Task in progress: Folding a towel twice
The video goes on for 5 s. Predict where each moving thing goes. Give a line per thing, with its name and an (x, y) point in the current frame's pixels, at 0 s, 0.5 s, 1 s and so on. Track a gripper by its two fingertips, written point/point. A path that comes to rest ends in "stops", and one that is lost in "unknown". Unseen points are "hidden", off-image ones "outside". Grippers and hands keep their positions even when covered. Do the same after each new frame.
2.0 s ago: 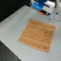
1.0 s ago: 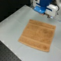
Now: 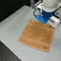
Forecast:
gripper: (43, 21)/(50, 27) (45, 29)/(52, 35) (46, 35)/(52, 43) (47, 40)/(52, 48) (46, 44)/(52, 51) (47, 47)/(53, 55) (46, 48)/(52, 55) (46, 47)/(51, 55) (46, 47)/(52, 55) (46, 49)/(50, 54) (47, 51)/(47, 52)

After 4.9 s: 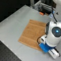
brown towel: (38, 35) (38, 35) (38, 35) (38, 34) (39, 32) (40, 30) (41, 29) (41, 28) (42, 28) (43, 27) (43, 27)
gripper: (47, 51)/(47, 52) (47, 51)/(48, 51) (47, 47)/(47, 48) (44, 42)/(45, 42) (48, 37)/(48, 37) (51, 30)/(52, 30) (51, 25)/(51, 26) (51, 24)/(51, 24) (53, 23)/(53, 23) (55, 21)/(55, 22) (55, 20)/(56, 20)

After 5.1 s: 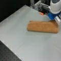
brown towel: (43, 26) (43, 27) (43, 27) (43, 26) (43, 27) (43, 27) (43, 28) stops
gripper: (55, 20)/(56, 20) (54, 22)/(54, 22) (54, 21)/(54, 22) (53, 20)/(53, 20) (53, 19)/(53, 20) (52, 18)/(54, 21) (52, 17)/(55, 22) (52, 15)/(56, 19) (54, 19)/(58, 24) (56, 22)/(60, 28) (56, 23)/(60, 29)

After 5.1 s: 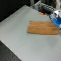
brown towel: (43, 28) (43, 28) (43, 28) (43, 28) (43, 28) (43, 28) (43, 28) (43, 28) (42, 28) (40, 27) (38, 27)
gripper: (55, 24)/(60, 30) (53, 26)/(58, 32) (54, 28)/(59, 34) (54, 29)/(59, 34) (54, 30)/(59, 36) (54, 31)/(59, 37) (54, 31)/(59, 37) (55, 33)/(57, 35) (56, 34)/(56, 34) (53, 30)/(54, 30) (49, 26)/(50, 26)

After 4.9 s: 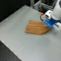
brown towel: (39, 27) (37, 26) (36, 25) (36, 25) (35, 26) (33, 27) (33, 27) (33, 27) (32, 27) (32, 27) (32, 27)
gripper: (50, 26)/(50, 27) (46, 20)/(46, 20) (43, 18)/(44, 18) (42, 19)/(42, 19) (37, 20)/(38, 20) (32, 22)/(33, 22) (29, 25)/(30, 25) (28, 27)/(29, 28) (28, 31)/(28, 31) (27, 31)/(28, 31) (27, 32)/(28, 32)

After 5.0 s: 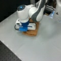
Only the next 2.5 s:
brown towel: (32, 27) (32, 27) (33, 27) stops
gripper: (27, 32)/(28, 32) (25, 31)/(28, 32) (23, 31)/(30, 32) (23, 26)/(30, 27) (23, 22)/(30, 23) (27, 19)/(35, 21)

